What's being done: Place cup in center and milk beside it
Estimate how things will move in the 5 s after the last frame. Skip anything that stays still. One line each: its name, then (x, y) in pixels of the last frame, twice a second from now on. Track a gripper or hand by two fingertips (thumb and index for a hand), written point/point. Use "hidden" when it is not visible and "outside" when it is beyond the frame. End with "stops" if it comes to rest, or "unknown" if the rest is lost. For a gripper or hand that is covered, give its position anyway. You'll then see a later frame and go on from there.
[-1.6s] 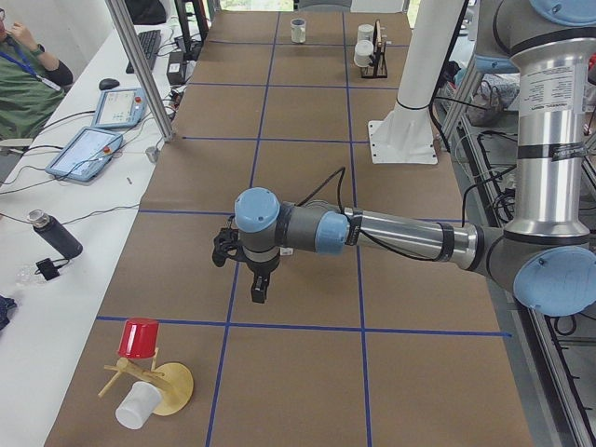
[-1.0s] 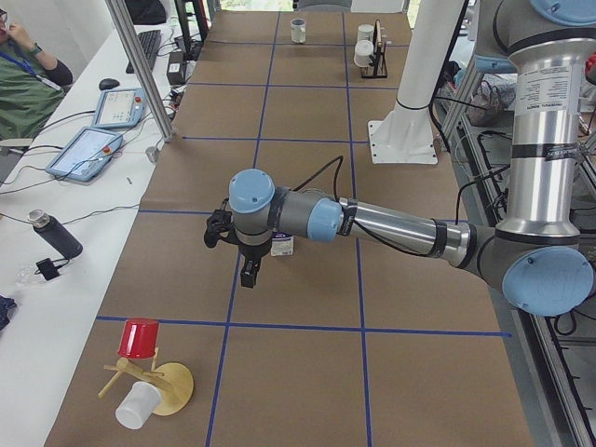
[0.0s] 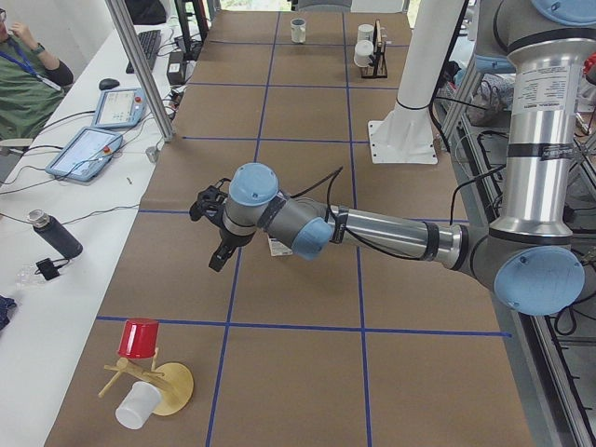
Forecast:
white mug: (298, 31) (298, 31) (298, 31) (299, 32) (296, 29) (289, 23) (278, 38) (270, 55) (277, 84) (288, 105) (291, 114)
hand on the right: (6, 31)/(10, 24) (5, 29)/(6, 22) (4, 28)/(2, 20) (8, 23)/(6, 16) (11, 20)/(9, 12) stops
robot's left gripper: (219, 266)/(238, 240) (218, 264)/(238, 239) (218, 265)/(238, 239) (218, 266)/(238, 240) (218, 267)/(238, 242) (218, 269)/(238, 243) (219, 272)/(238, 246) (219, 274)/(238, 247) (220, 276)/(238, 249) stops
robot's right gripper: (293, 13)/(290, 5) (297, 21)/(294, 13) (299, 28)/(296, 21) (298, 28)/(297, 26) (296, 23)/(296, 23) (288, 14)/(288, 14) (281, 20)/(281, 19) (275, 50)/(275, 50) (284, 81)/(285, 81) (298, 99)/(299, 98) (303, 112)/(304, 112)

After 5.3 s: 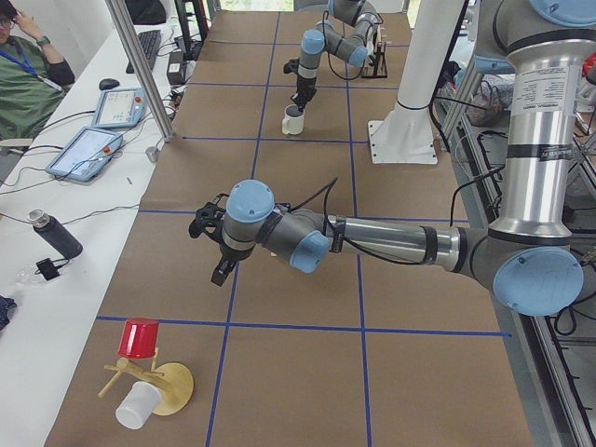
robot's left gripper: (221, 279)/(239, 252) (221, 279)/(238, 251) (226, 262)/(234, 232) (255, 231)/(254, 202) (272, 227)/(270, 201) (278, 230)/(277, 205) (281, 221)/(281, 197) (283, 224)/(282, 199) (279, 228)/(278, 204) (277, 223)/(277, 207) (275, 220)/(276, 207)
robot's right gripper: (301, 113)/(301, 113) (293, 102)/(301, 98) (280, 66)/(290, 58) (268, 30)/(272, 20) (267, 6)/outside (272, 1)/outside stops

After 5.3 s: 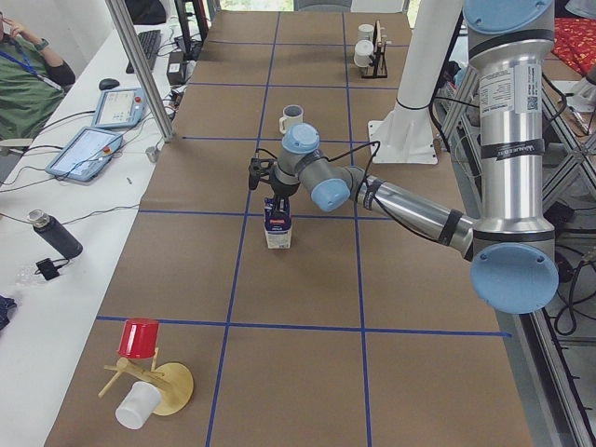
blue and white milk carton: (277, 223) (273, 195) (270, 167) (280, 151) (289, 136) (297, 126) stops
robot's left gripper: (275, 213)/(276, 200) (267, 193)/(268, 181) (266, 159)/(267, 148) (281, 132)/(281, 123) (289, 117)/(289, 108) (295, 114)/(295, 106) (294, 116)/(294, 108) (292, 118)/(293, 105) (281, 113)/(284, 97) (253, 129)/(261, 114) (233, 158)/(246, 143)
robot's right gripper: (273, 2)/outside (275, 2)/outside (281, 3)/outside (283, 3)/outside (283, 3)/outside stops

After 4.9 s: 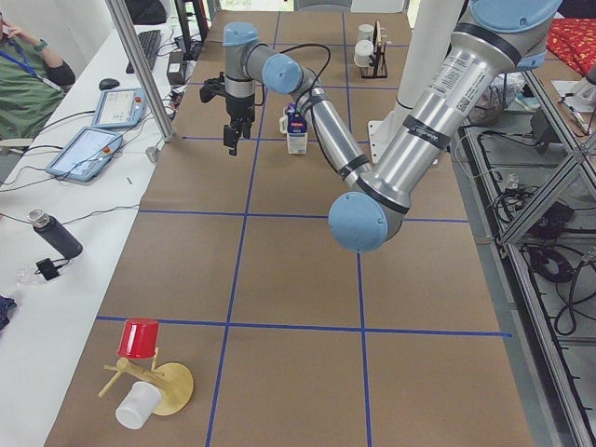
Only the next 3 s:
robot's left gripper: (234, 155)/(247, 140) (221, 195)/(237, 176) (226, 268)/(241, 243) (256, 306)/(267, 275) (268, 311)/(278, 279) stops

